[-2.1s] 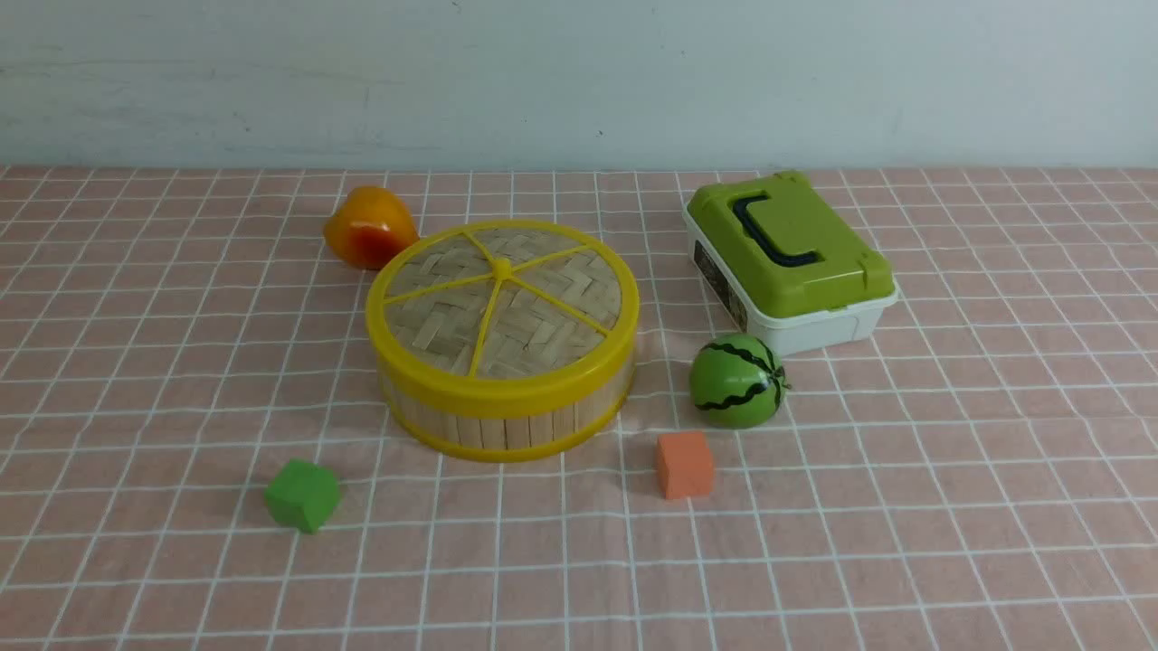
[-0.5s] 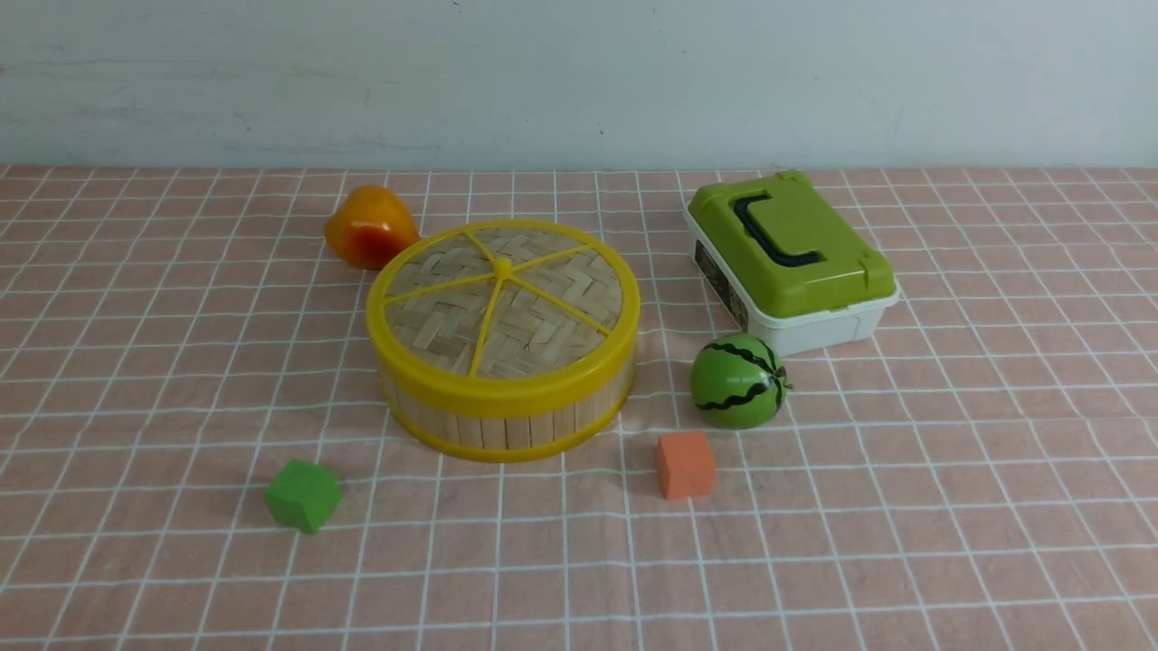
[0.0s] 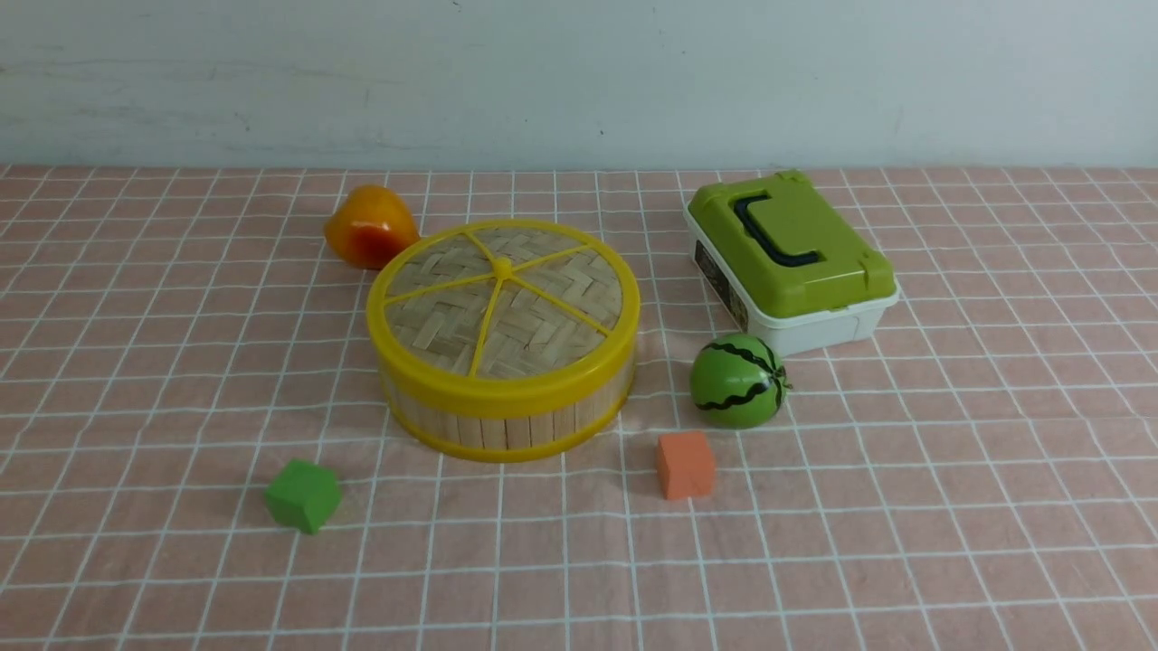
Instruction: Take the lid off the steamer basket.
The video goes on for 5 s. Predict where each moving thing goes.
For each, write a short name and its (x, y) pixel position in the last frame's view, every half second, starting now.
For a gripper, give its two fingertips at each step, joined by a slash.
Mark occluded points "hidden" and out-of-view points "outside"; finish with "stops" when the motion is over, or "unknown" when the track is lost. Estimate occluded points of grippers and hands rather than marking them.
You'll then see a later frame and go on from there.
yellow-rimmed woven steamer lid: (503, 307) (503, 307) (503, 307) (503, 307) (503, 307) (503, 307) (503, 307) (498, 286) (326, 256) (172, 264) (205, 304)
robot's left gripper: outside outside (25, 180)/(31, 178) (351, 279)/(351, 279) (464, 212)/(473, 213) (498, 237)/(553, 249) (498, 262)/(533, 272) (501, 257)/(514, 261) (306, 56)/(323, 59) (180, 249)/(195, 249) (225, 296)/(276, 292)

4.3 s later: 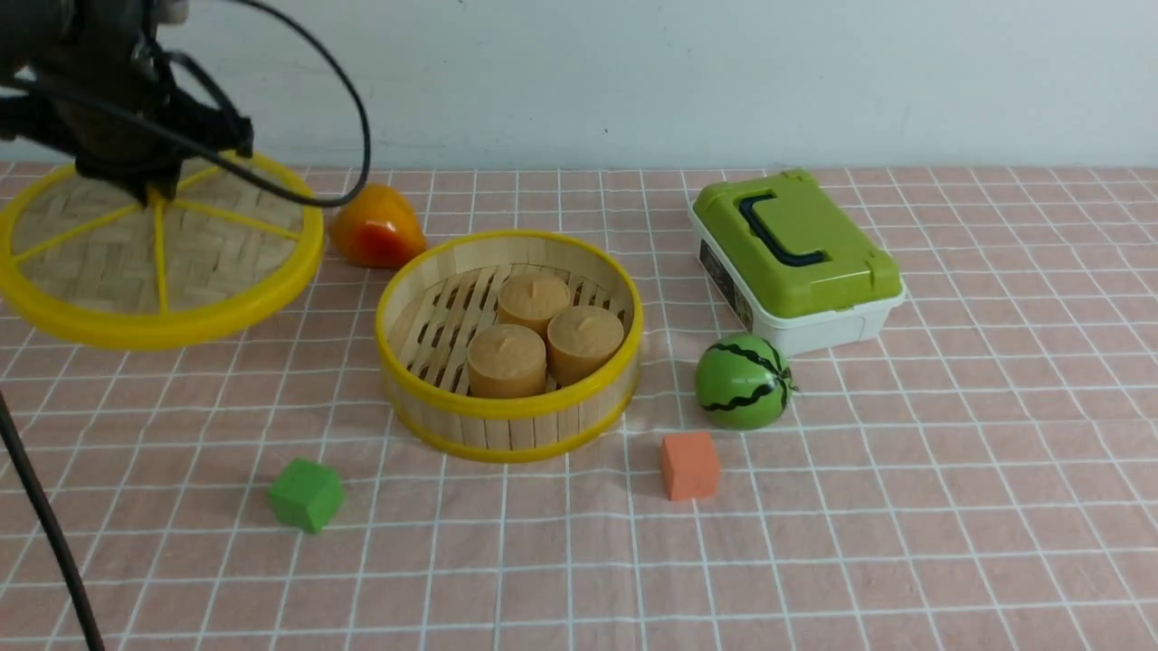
yellow-rimmed woven steamer lid: (159, 248) (192, 288) (225, 328) (244, 353) stops
robot's left gripper: (148, 188)/(164, 190) (227, 306)/(243, 305) (147, 110)/(193, 107) outside outside outside outside stops

